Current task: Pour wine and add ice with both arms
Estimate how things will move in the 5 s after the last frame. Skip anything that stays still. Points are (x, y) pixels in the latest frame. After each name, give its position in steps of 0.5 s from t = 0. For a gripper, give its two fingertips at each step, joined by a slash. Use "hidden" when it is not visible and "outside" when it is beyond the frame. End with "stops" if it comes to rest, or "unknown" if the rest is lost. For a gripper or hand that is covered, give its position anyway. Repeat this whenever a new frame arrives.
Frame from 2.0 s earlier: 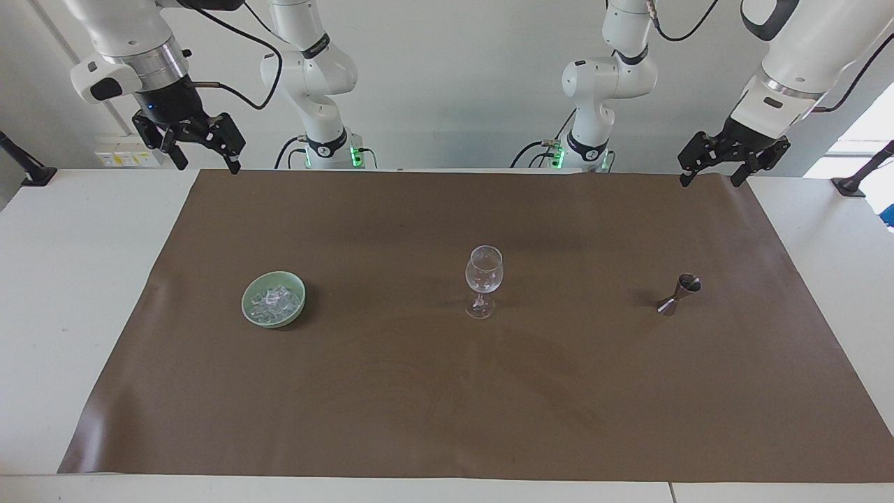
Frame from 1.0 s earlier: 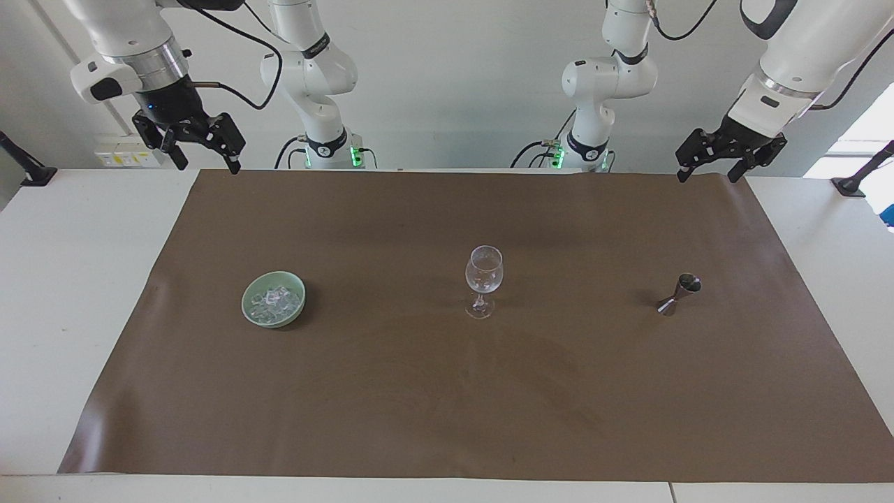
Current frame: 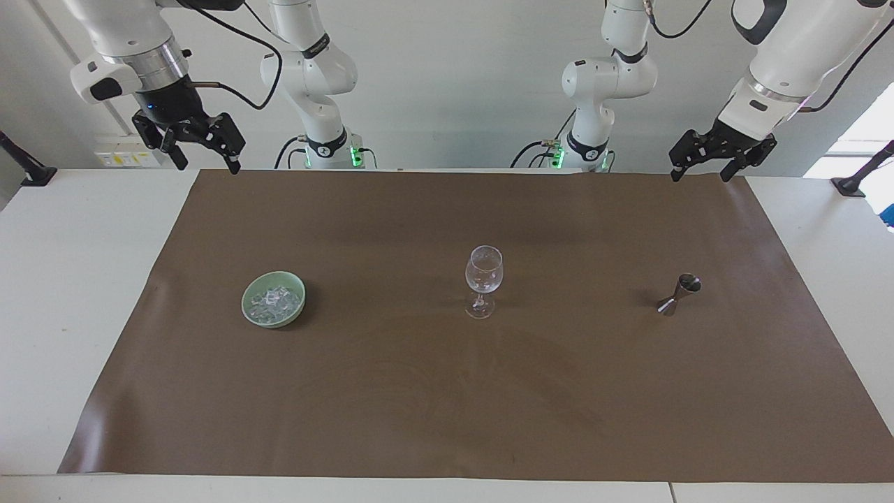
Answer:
robot's left gripper: (678, 178)/(724, 178) (694, 183)/(741, 182) (723, 216)/(769, 212) (747, 253)/(783, 245) (765, 270)/(780, 250) (760, 293)/(760, 266) (747, 304)/(738, 271) (729, 314)/(712, 278) (707, 306)/(688, 272) (694, 306)/(670, 275) (691, 308)/(665, 278)

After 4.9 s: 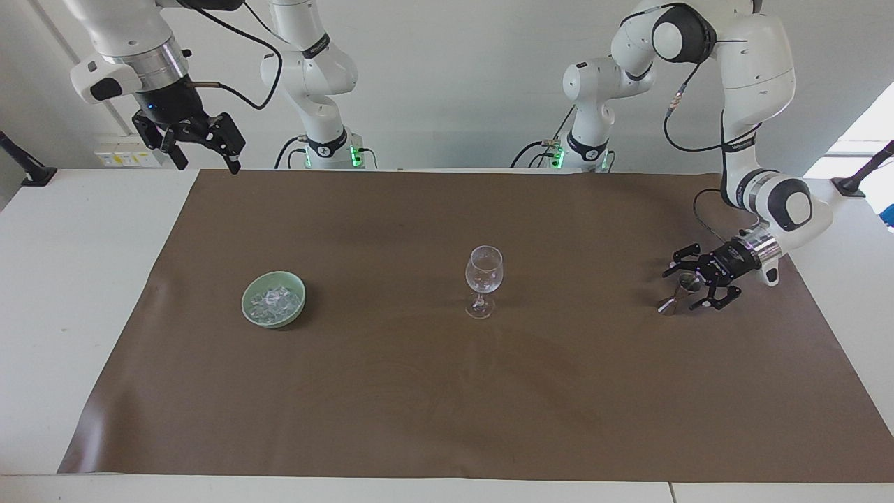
metal jigger: (679, 293) (679, 293) (679, 293) (679, 293) (679, 293) (679, 293) (678, 293) (678, 293) (681, 295) (690, 287) (694, 276)
robot's left gripper: (691, 308)/(665, 278) (690, 308)/(663, 279) (687, 305)/(660, 278) (689, 306)/(662, 281) (693, 309)/(666, 285) (686, 310)/(660, 287) (678, 307)/(663, 294) (676, 304)/(668, 298) (680, 305)/(673, 299) (690, 298)/(682, 291) (693, 285)/(684, 278)

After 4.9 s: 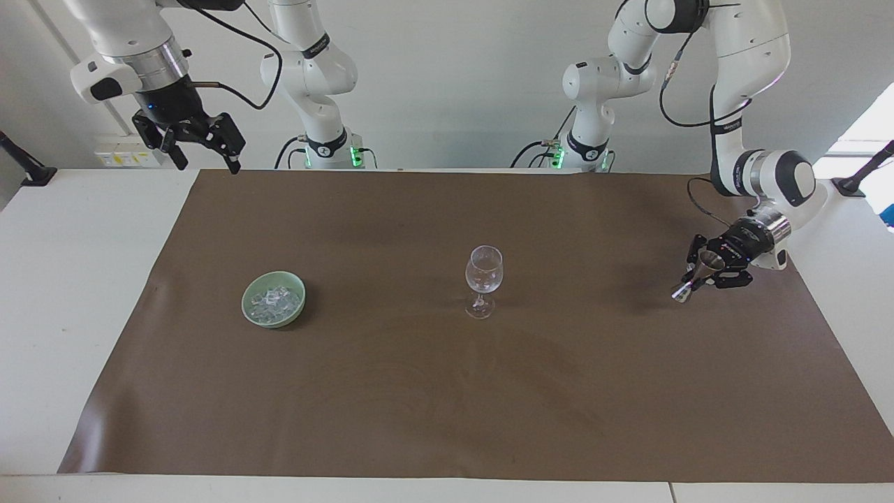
metal jigger: (696, 278) (687, 265) (673, 257) (644, 252) (615, 247) (582, 248) (552, 251) (535, 251) (523, 253) (520, 259) (523, 266)
robot's left gripper: (694, 288)/(686, 280) (685, 275)/(677, 267) (671, 268)/(663, 260) (636, 261)/(629, 253) (615, 259)/(608, 251) (581, 260)/(574, 251) (554, 263)/(547, 255) (531, 263)/(526, 255) (524, 265)/(519, 258) (516, 270)/(511, 265) (525, 280)/(519, 275)

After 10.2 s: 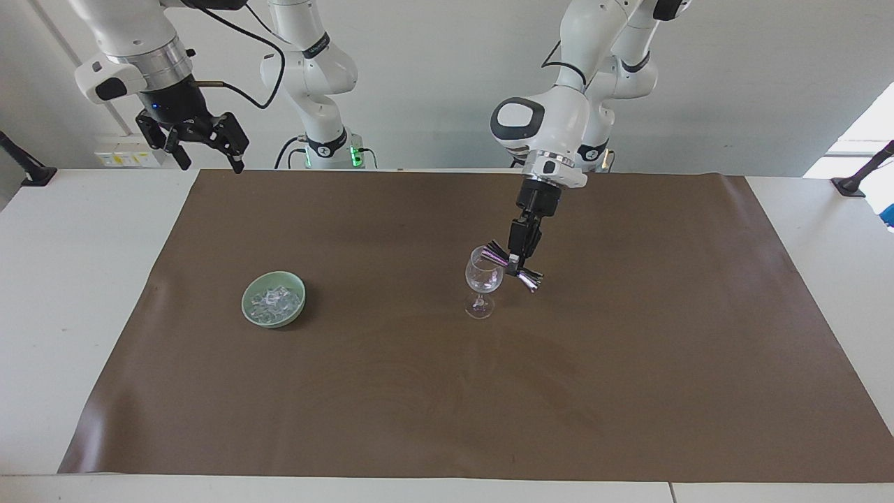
metal jigger: (513, 267) (515, 270) (518, 268) (537, 285) (564, 303) (603, 313) (633, 303) (660, 276) (671, 250) (679, 245) (688, 257)
robot's left gripper: (512, 275)/(515, 276) (516, 278)/(517, 278) (520, 278)/(518, 277) (539, 296)/(535, 294) (567, 316)/(563, 313) (608, 325)/(601, 321) (639, 314)/(631, 310) (662, 286)/(655, 281) (669, 261)/(664, 255) (674, 255)/(669, 248) (686, 274)/(681, 266)
robot's right gripper: (189, 166)/(239, 170) (192, 183)/(241, 186) (200, 210)/(249, 211) (214, 240)/(262, 238) (233, 284)/(277, 275) (247, 300)/(288, 290) (254, 301)/(291, 292) (262, 299)/(288, 293) (262, 300)/(287, 294) stops

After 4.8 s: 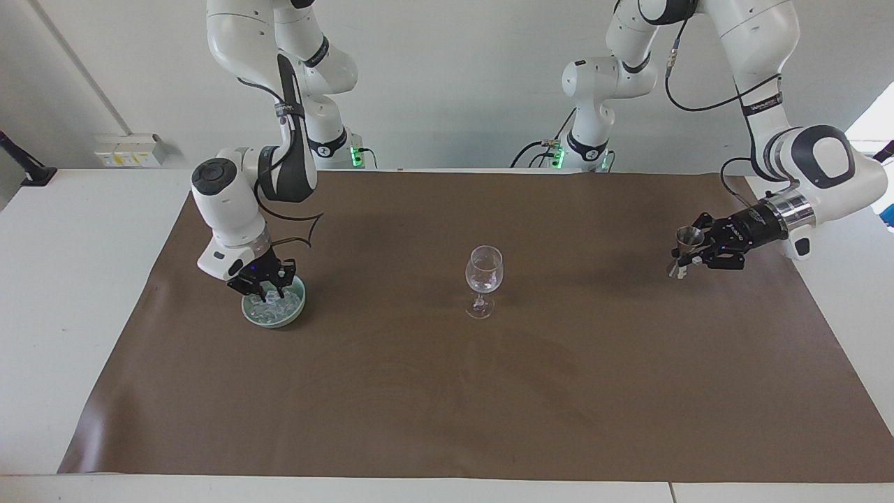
metal jigger: (684, 253) (692, 262) (698, 270) stops
clear ice cube: (272, 296) (269, 295) (267, 291) (271, 274) (313, 260) (384, 256) (435, 257) (474, 254) (486, 252) stops
robot's left gripper: (680, 264)/(675, 256) (691, 279)/(685, 271) (694, 283)/(688, 275) (694, 286)/(688, 278) (691, 285)/(685, 278) (693, 286)/(684, 274) (707, 293)/(683, 263) (716, 293)/(692, 263) (727, 289)/(704, 262) (750, 285)/(732, 261) (771, 279)/(764, 261)
robot's right gripper: (266, 300)/(282, 296) (268, 300)/(278, 297) (262, 295)/(272, 293) (266, 273)/(277, 272) (308, 260)/(319, 260) (382, 256)/(393, 256) (438, 256)/(449, 256) (475, 257)/(485, 257) (485, 254)/(495, 254) stops

